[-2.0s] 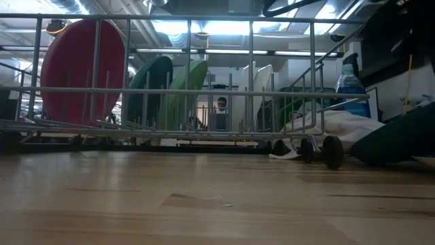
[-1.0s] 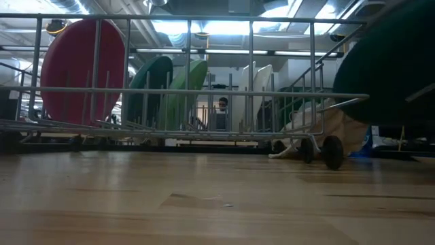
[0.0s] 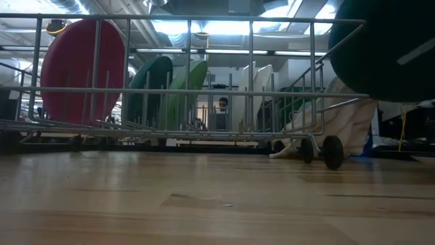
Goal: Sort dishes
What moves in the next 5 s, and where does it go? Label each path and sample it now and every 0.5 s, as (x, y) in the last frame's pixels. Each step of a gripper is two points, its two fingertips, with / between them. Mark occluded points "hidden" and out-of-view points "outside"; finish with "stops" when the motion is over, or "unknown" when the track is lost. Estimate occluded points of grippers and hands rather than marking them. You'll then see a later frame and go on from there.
dark green plate with tape: (394, 39) (379, 28) (364, 17) (343, 2) hidden hidden (228, 0) (222, 2) (223, 8) (242, 7) (238, 17)
white cloth: (330, 124) (331, 131) (331, 138) stops

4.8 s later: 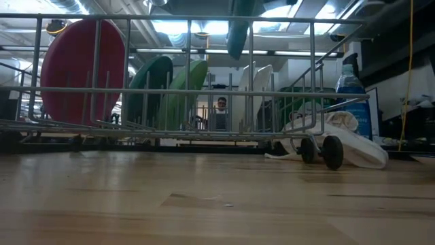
dark green plate with tape: (242, 10) (233, 28) (224, 37) (220, 39) (217, 39) (216, 39) (217, 43) (215, 45) (211, 46) (208, 48) (209, 58)
black robot gripper: outside (239, 0)/(242, 0) (232, 0)/(235, 1) (226, 0)/(229, 2) (224, 0)/(227, 2) (222, 0)/(225, 2) (222, 0)/(225, 4) (218, 0)/(221, 4) (214, 0)/(217, 5) (213, 0)/(217, 4) (213, 10)/(216, 15)

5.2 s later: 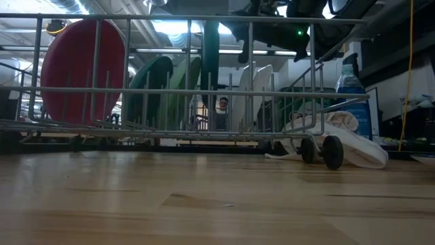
dark green plate with tape: (210, 63) (215, 76) (207, 69) (207, 71) (207, 72) stops
black robot gripper: (213, 15)/(216, 20) (213, 30)/(217, 37) (211, 10)/(216, 20) (213, 15)/(216, 24) (214, 21)/(217, 27) (215, 27)/(217, 31) (216, 26)/(219, 30) (218, 26)/(222, 29) (223, 16)/(228, 20) (227, 6)/(234, 11) (212, 1)/(221, 10)

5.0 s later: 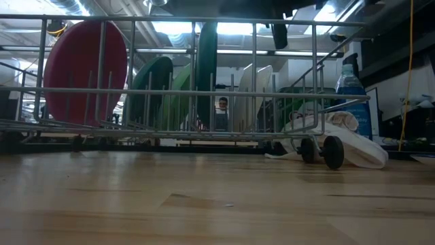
dark green plate with tape: (206, 74) (206, 74) (206, 74) (206, 74) (207, 75) (208, 76) (208, 77) (207, 78) (210, 85) (213, 93) (213, 93)
wire dish rack: (183, 88) (183, 88) (183, 88) (183, 88) (183, 88) (182, 88) (179, 88) (173, 88) stops
black robot gripper: (212, 1)/(221, 10) (215, 7)/(225, 19) (213, 16)/(220, 32) (209, 22)/(215, 37) (200, 31)/(205, 39) (198, 37)/(203, 41) (198, 40)/(205, 44) (198, 43)/(205, 46) (203, 51)/(209, 53) (206, 63)/(212, 65) (204, 65)/(209, 67)

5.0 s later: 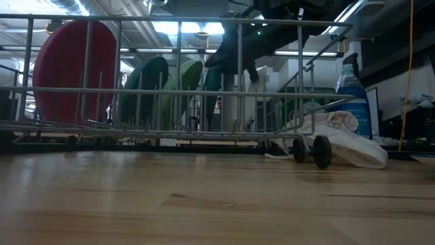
black robot gripper: (204, 65)/(209, 67) (213, 72)/(220, 75) (216, 55)/(225, 61) (243, 50)/(249, 56) (294, 48)/(312, 35) (340, 18)/(347, 14) outside outside outside outside outside

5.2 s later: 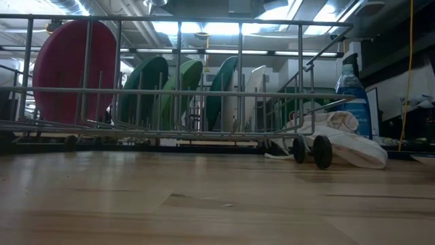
pale cream plate: hidden hidden hidden hidden (432, 120) (430, 120) (429, 109) (426, 80) (411, 24) hidden hidden

